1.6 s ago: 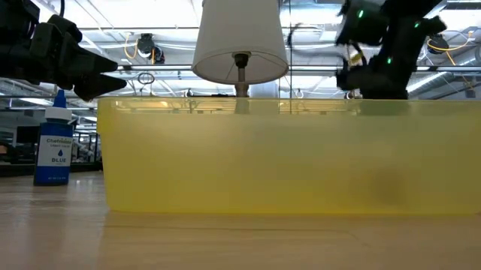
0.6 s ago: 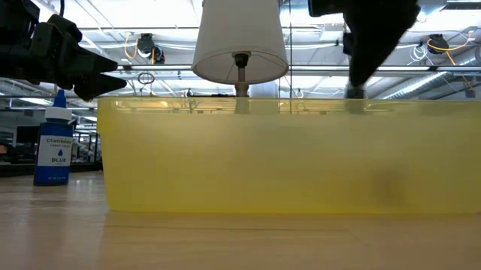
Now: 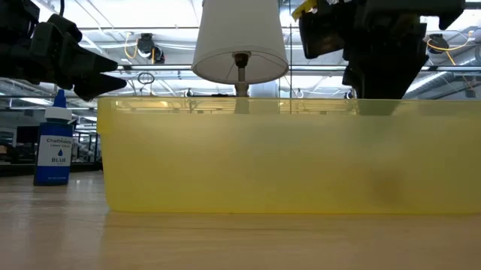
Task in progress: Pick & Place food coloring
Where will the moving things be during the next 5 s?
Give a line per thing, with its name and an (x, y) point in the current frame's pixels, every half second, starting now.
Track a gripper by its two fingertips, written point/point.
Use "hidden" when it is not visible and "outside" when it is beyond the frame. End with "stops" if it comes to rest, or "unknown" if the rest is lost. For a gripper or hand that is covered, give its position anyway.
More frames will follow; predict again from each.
dark green food coloring bottle: (370, 154) (369, 164) (368, 173) stops
robot's right gripper: (368, 124)/(367, 125) (368, 141)/(366, 141) (367, 139)/(363, 141) (352, 100)/(352, 106) (339, 105)/(344, 106) (340, 137)/(347, 135) (341, 154)/(348, 153) (334, 154)/(342, 153) (335, 153)/(338, 153) (309, 127)/(310, 127) (289, 27)/(289, 31)

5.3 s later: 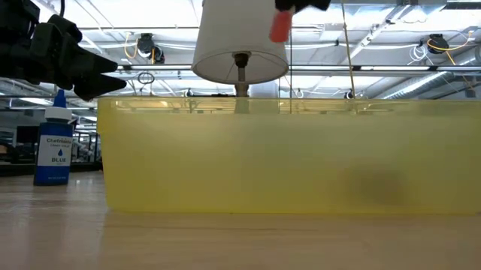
red food coloring bottle: (283, 21) (319, 140) (314, 144) (309, 149) (320, 156) (335, 170) (339, 178) stops
robot's right gripper: (287, 21)/(287, 25) (319, 117)/(318, 118) (297, 130)/(296, 132) (300, 131)/(298, 133) (325, 134)/(322, 137) (333, 145)/(328, 148) (312, 108)/(307, 119) (306, 52)/(309, 59) (309, 77)/(320, 79) (318, 112)/(329, 114) (319, 134)/(330, 135)

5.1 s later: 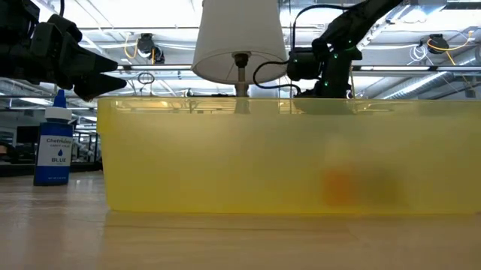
clear squeeze bottle with black coloring: hidden hidden hidden (316, 67) (337, 88) (352, 116) (350, 129) (350, 133) stops
robot's right gripper: (319, 136)/(330, 137) (317, 136)/(325, 137) (313, 131)/(317, 130) (314, 57)/(318, 63) (337, 48)/(340, 58) (349, 85)/(352, 92) (348, 101)/(350, 106) (348, 119)/(352, 124) (344, 105)/(351, 114) (318, 73)/(328, 84) (284, 78)/(292, 85)

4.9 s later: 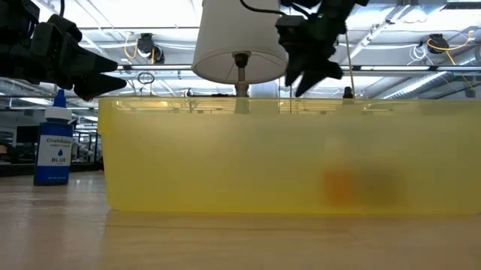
small dark food coloring bottle: hidden hidden hidden hidden hidden hidden hidden (299, 141) (307, 159) (313, 173) (313, 175)
robot's right gripper: (293, 82)/(301, 89) (290, 114)/(296, 115) (287, 141)/(293, 141) (291, 155)/(297, 154) (289, 155)/(294, 154) (283, 148)/(284, 148) (277, 65)/(278, 66) (289, 95)/(289, 96) (313, 154)/(313, 153) (313, 153)/(313, 152) (311, 131)/(312, 134)

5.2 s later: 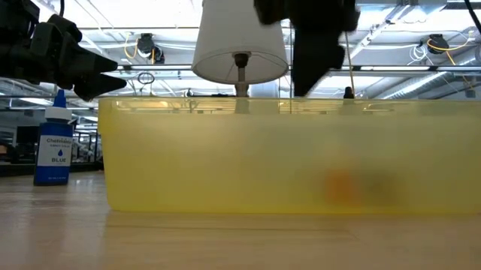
robot's left gripper: (129, 83)/(121, 66) (129, 83)/(121, 66) (129, 83)/(121, 66) (129, 83)/(121, 66) (129, 83)/(121, 66) (129, 83)/(121, 66) (129, 83)/(121, 66) (129, 83)/(121, 66) (130, 71)/(124, 48) (135, 85)/(137, 61) (189, 72)/(202, 62)
robot's right gripper: (304, 86)/(306, 93) outside outside (367, 1)/(361, 8) (370, 35)/(366, 41) (370, 66)/(366, 71) stops

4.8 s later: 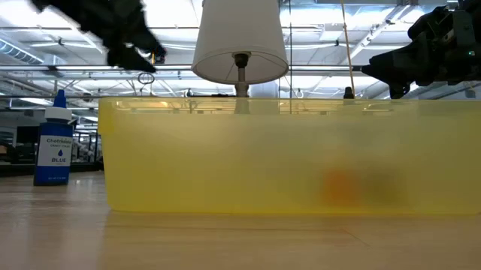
red food coloring bottle: (339, 178) (339, 178) (339, 178) (339, 178) (339, 178) (339, 178) (339, 178) (339, 178) (339, 178) (333, 177) (328, 176)
clear squeeze bottle with purple coloring: hidden hidden hidden hidden hidden hidden (235, 91) (211, 75) (198, 116) (190, 138) (185, 146)
robot's left gripper: (161, 73)/(171, 57) (222, 92)/(237, 88) (235, 129)/(249, 132) (234, 140)/(248, 146) (237, 142)/(244, 145) (240, 140)/(245, 142) (239, 84)/(244, 83) (211, 50)/(215, 42) (203, 103)/(208, 100) (194, 123)/(198, 123) (191, 127)/(197, 127)

